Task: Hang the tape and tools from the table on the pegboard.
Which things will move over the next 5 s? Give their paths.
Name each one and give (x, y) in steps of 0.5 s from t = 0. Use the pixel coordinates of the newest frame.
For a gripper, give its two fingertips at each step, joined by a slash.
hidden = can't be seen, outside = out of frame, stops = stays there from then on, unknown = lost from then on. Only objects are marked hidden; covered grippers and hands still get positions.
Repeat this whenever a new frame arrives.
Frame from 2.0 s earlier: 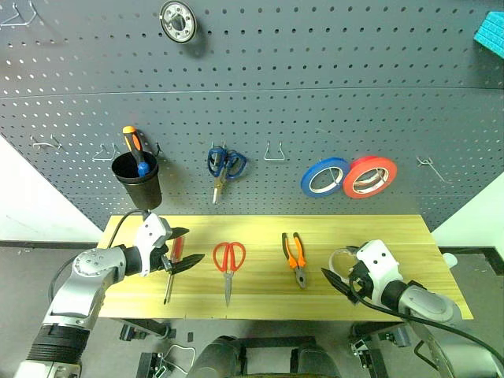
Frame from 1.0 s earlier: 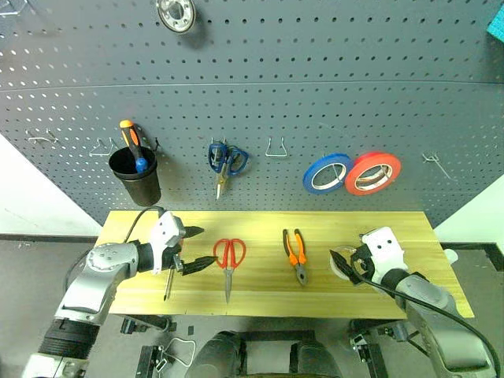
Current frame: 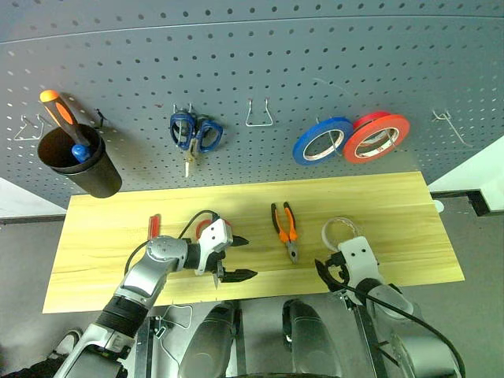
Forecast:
white tape roll: (340, 235) (340, 235) (340, 235) (340, 235) (338, 237) (370, 236) (425, 211) (436, 158) (455, 151) (452, 137) (438, 132)
left gripper: (249, 242)/(257, 273) (248, 236)/(256, 268) (246, 229)/(255, 262) (244, 225)/(253, 257) (244, 220)/(253, 252) (246, 211)/(255, 244) (256, 196)/(267, 230) (282, 184)/(292, 224) (283, 184)/(293, 224) (284, 183)/(295, 223) (283, 179)/(295, 220)
right gripper: (315, 259)/(346, 246) (309, 254)/(340, 240) (306, 253)/(335, 238) (303, 250)/(331, 236) (308, 245)/(326, 238) (345, 237)/(355, 236) (395, 207)/(408, 209) (405, 155)/(417, 158) (426, 150)/(438, 151) (424, 138)/(436, 139) (411, 135)/(422, 135)

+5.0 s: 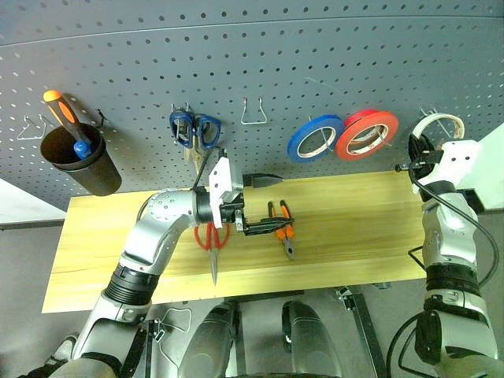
white tape roll: (438, 132) (423, 127) (420, 127) (430, 120) (448, 106) (450, 103) stops
orange and black pliers: (282, 229) (282, 229) (282, 229) (282, 225) (283, 218) stops
red-handled scissors: (213, 245) (213, 245) (213, 245) (210, 242) (209, 235) stops
left gripper: (283, 179)/(295, 220) (278, 184)/(291, 225) (240, 215)/(254, 250) (209, 206)/(231, 235) (202, 225)/(224, 253) (199, 223)/(224, 250) (196, 220)/(220, 247) (197, 220)/(222, 247) (199, 219)/(224, 246) stops
right gripper: (411, 135)/(422, 135) (393, 163)/(428, 161) (335, 235)/(365, 228) (283, 227)/(310, 215) (277, 226)/(307, 213) (265, 215)/(298, 204) (263, 216)/(297, 206) (264, 216)/(299, 205) (264, 216)/(300, 205) (264, 216)/(301, 205) (270, 219)/(307, 210)

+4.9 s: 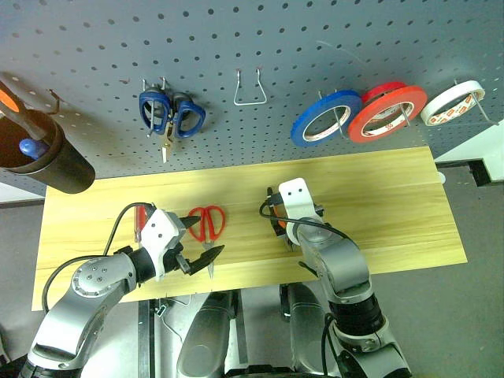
white tape roll: (454, 103) (454, 103) (459, 99) (465, 96) (467, 96) (467, 99) (451, 108) (424, 127) (416, 138) stops
orange and black pliers: (283, 218) (283, 218) (283, 217) (283, 215) (283, 214) (293, 221) (305, 217) (308, 182) (315, 89) (272, 44) (228, 55)
red-handled scissors: (208, 235) (208, 235) (207, 234) (207, 232) (207, 232) (208, 233) (209, 236) (212, 245) (215, 249) stops
left gripper: (202, 218)/(224, 245) (201, 220)/(224, 246) (203, 221)/(226, 250) (201, 229)/(226, 258) (204, 218)/(228, 246) (209, 208)/(232, 237) (213, 193)/(234, 224) (211, 172)/(234, 206) (189, 158)/(218, 188) (178, 160)/(211, 184) (178, 163)/(213, 188)
right gripper: (270, 217)/(307, 208) (271, 226)/(307, 217) (271, 226)/(307, 217) (279, 232)/(293, 228) (281, 231)/(295, 226) (290, 238)/(307, 229) (299, 237)/(318, 221) (300, 211)/(323, 190) (298, 124)/(329, 100) (254, 76)/(284, 58) (214, 85)/(241, 70)

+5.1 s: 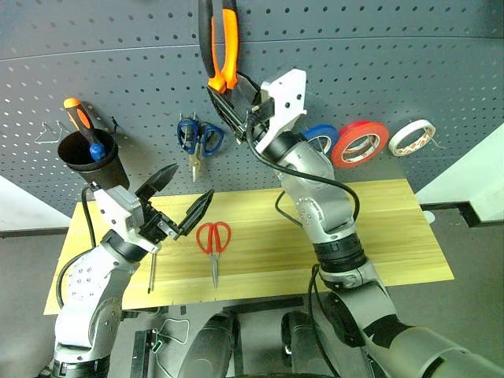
white tape roll: (413, 138) (413, 138) (415, 135) (420, 132) (422, 130) (423, 129) (423, 129) (427, 129) (427, 129) (430, 130) (435, 133)
orange and black pliers: (221, 57) (232, 54) (234, 55) (244, 61) (257, 65) (265, 77) (259, 101) (260, 98) (260, 98) (263, 98) (269, 97)
left gripper: (178, 164)/(213, 189) (178, 165)/(213, 191) (179, 165)/(214, 191) (177, 169)/(212, 194) (178, 166)/(213, 192) (179, 165)/(214, 191) (180, 164)/(215, 190) (191, 213)/(218, 241) (192, 227)/(219, 251) (187, 221)/(217, 242) (156, 205)/(205, 208)
right gripper: (207, 87)/(235, 72) (218, 80)/(245, 68) (220, 83)/(247, 69) (228, 87)/(254, 74) (241, 90)/(267, 77) (247, 99)/(274, 87) (238, 104)/(276, 85) (246, 117)/(283, 96) (253, 136)/(287, 114) (253, 164)/(282, 136) (252, 189)/(276, 157)

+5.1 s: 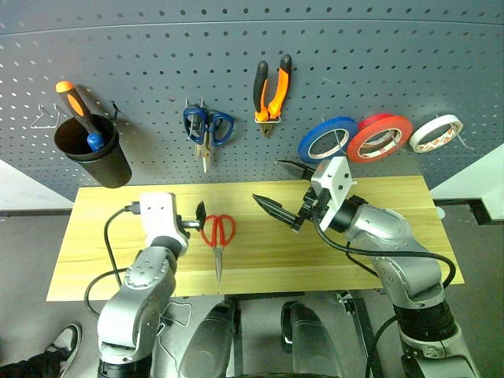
white tape roll: (436, 133) (442, 134) (446, 134) (448, 133) (449, 133) (450, 134) (450, 134) (451, 133) (451, 132) (452, 132) (457, 133)
orange and black pliers: (270, 97) (275, 94) (279, 92) (280, 91) (281, 91) (282, 91) (282, 91) (281, 91) (280, 91) (281, 91) (285, 89)
red-handled scissors: (218, 243) (220, 242) (220, 240) (220, 239) (221, 239) (221, 239) (221, 239) (221, 239) (221, 239) (223, 238) (233, 234)
left gripper: (150, 202)/(202, 202) (172, 230)/(218, 232) (193, 249)/(232, 250) (192, 243)/(231, 243) (194, 243)/(233, 243) (197, 242)/(236, 243) (198, 242)/(237, 243) (206, 242)/(231, 244) (215, 243)/(224, 244) (217, 243)/(226, 244) (226, 239)/(235, 242)
right gripper: (252, 195)/(275, 161) (252, 207)/(274, 171) (256, 221)/(277, 184) (255, 223)/(277, 185) (258, 232)/(280, 194) (264, 251)/(284, 211) (272, 253)/(291, 213) (276, 251)/(295, 212) (277, 248)/(298, 210) (279, 245)/(300, 207) (283, 240)/(304, 203)

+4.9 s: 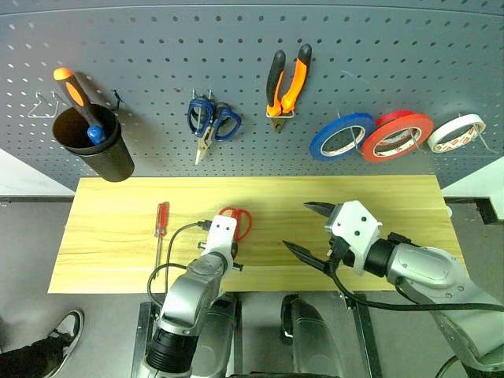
white tape roll: (457, 133) (457, 133) (457, 133) (455, 133) (448, 133) (443, 138) (442, 139) (440, 139) (438, 138) (436, 138) (432, 136)
orange and black pliers: (285, 89) (285, 89) (285, 89) (285, 89) (282, 92) (282, 97) (283, 99) (281, 99) (279, 99) stops
red-handled scissors: (231, 237) (240, 223) (250, 209) (254, 205) (242, 179) (214, 161) (201, 157) (205, 157) (209, 157) (205, 151) (202, 146)
left gripper: (224, 242)/(234, 244) (232, 230)/(240, 233) (238, 214)/(247, 220) (242, 202)/(250, 213) (228, 176)/(239, 186) (196, 160)/(212, 169) (184, 157)/(200, 165) (190, 157)/(205, 165) (195, 157)/(209, 164) (191, 153)/(206, 160) (146, 222)/(180, 230)
right gripper: (283, 241)/(303, 204) (284, 238)/(305, 199) (293, 234)/(314, 193) (297, 227)/(322, 182) (312, 222)/(339, 178) (312, 213)/(336, 170) (309, 212)/(331, 169) (309, 215)/(332, 172) (310, 219)/(333, 176) (311, 220)/(335, 178) (312, 226)/(337, 186)

